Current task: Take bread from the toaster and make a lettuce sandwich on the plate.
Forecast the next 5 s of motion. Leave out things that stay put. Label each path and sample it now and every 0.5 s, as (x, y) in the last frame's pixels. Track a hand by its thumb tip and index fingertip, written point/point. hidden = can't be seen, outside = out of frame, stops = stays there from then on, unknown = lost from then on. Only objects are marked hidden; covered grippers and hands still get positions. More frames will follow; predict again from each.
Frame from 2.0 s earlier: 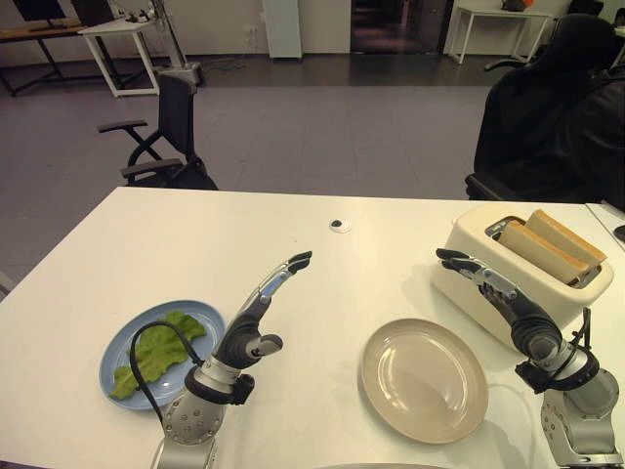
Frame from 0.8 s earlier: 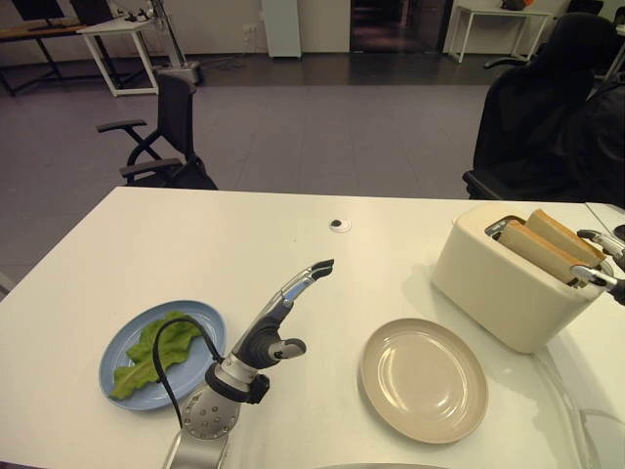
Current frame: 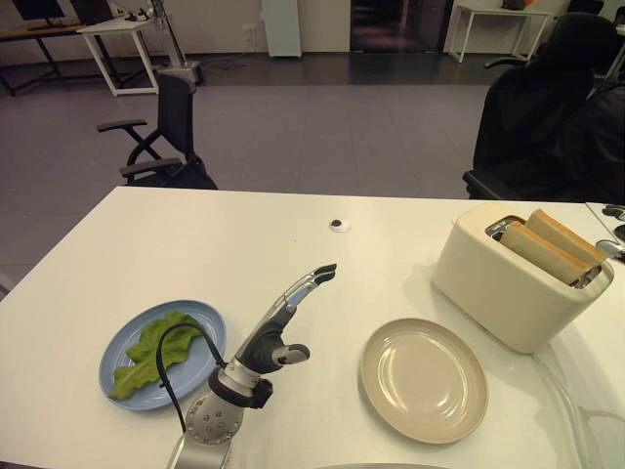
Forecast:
bread slice: (561, 249) (556, 250) (555, 249) (547, 264) (485, 353) (446, 370) (433, 372) (428, 372) stops
green lettuce leaf: (158, 352) (158, 352) (158, 352) (158, 352) (158, 352) (161, 350) (169, 346) (192, 321) (255, 318) (338, 337) (421, 357)
left robot hand: (307, 353)/(336, 266) (306, 356)/(336, 268) (305, 356)/(335, 268) (282, 348)/(305, 258) (236, 342)/(236, 266) (189, 344)/(167, 297) (163, 358)/(153, 330) (166, 337)/(160, 312) (229, 331)/(222, 296) (318, 352)/(312, 303) (407, 373)/(402, 310)
right robot hand: (597, 244)/(603, 210) (584, 258)/(585, 241) (582, 256)/(583, 240) (592, 258)/(577, 241) (509, 347)/(485, 338) (449, 373)/(419, 358) (439, 366)/(391, 332) (441, 345)/(387, 303) (462, 320)/(412, 271) (489, 299)/(445, 239) (516, 278)/(479, 206)

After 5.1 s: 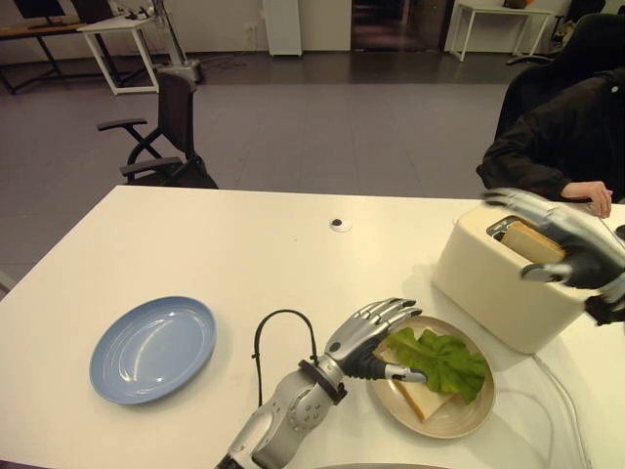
bread slice: (428, 372) (428, 372) (428, 372) (428, 372) (426, 370) (421, 362) (420, 361) (420, 361) (421, 361) (419, 360) (394, 324)
bread slice: (540, 262) (526, 278) (512, 294) (498, 311) (449, 376) (438, 357) (434, 345) (429, 344) (425, 343) (423, 343) (400, 305)
green lettuce leaf: (437, 361) (437, 361) (437, 361) (437, 361) (435, 358) (429, 350) (429, 349) (430, 349) (431, 350) (429, 349) (406, 313)
beige plate: (432, 377) (432, 377) (432, 377) (432, 377) (430, 375) (426, 367) (426, 366) (426, 366) (427, 366) (424, 365) (396, 321)
left robot hand: (425, 377)/(420, 312) (413, 402)/(416, 314) (401, 427)/(411, 316) (389, 451)/(407, 318) (407, 466)/(450, 379) (404, 467)/(451, 394) (405, 463)/(454, 388) (408, 460)/(444, 381) (411, 457)/(434, 374) (339, 454)/(351, 435) (367, 398)/(376, 383)
right robot hand: (522, 274)/(485, 199) (520, 277)/(485, 220) (519, 280)/(484, 241) (518, 283)/(483, 262) (450, 348)/(435, 331) (440, 332)/(427, 317) (440, 315)/(424, 300) (442, 288)/(415, 269) (443, 262)/(406, 237) (538, 442)/(524, 426) (451, 384)/(441, 372)

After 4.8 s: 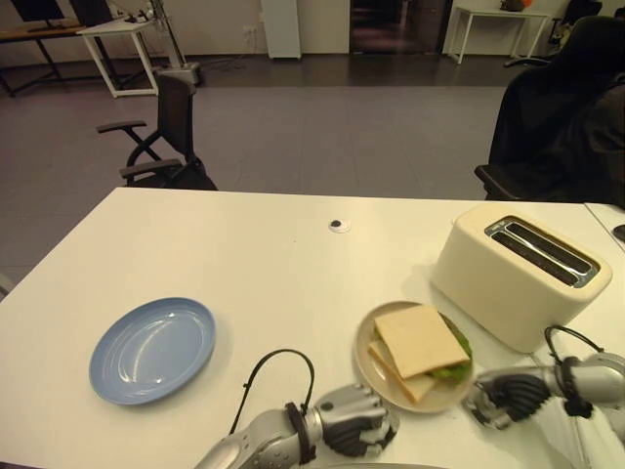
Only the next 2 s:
bread slice: (414, 358) (364, 273) stops
bread slice: (421, 340) (368, 253) stops
green lettuce leaf: (427, 347) (376, 262) stops
beige plate: (415, 357) (367, 269) stops
left robot hand: (383, 446)/(394, 430) (344, 327)/(350, 313) (332, 329)/(356, 266) (303, 324)/(334, 252) (285, 320)/(320, 244)
right robot hand: (483, 423)/(472, 410) (402, 325)/(395, 314) (436, 299)/(393, 286) (443, 298)/(403, 284) (446, 297)/(409, 282)

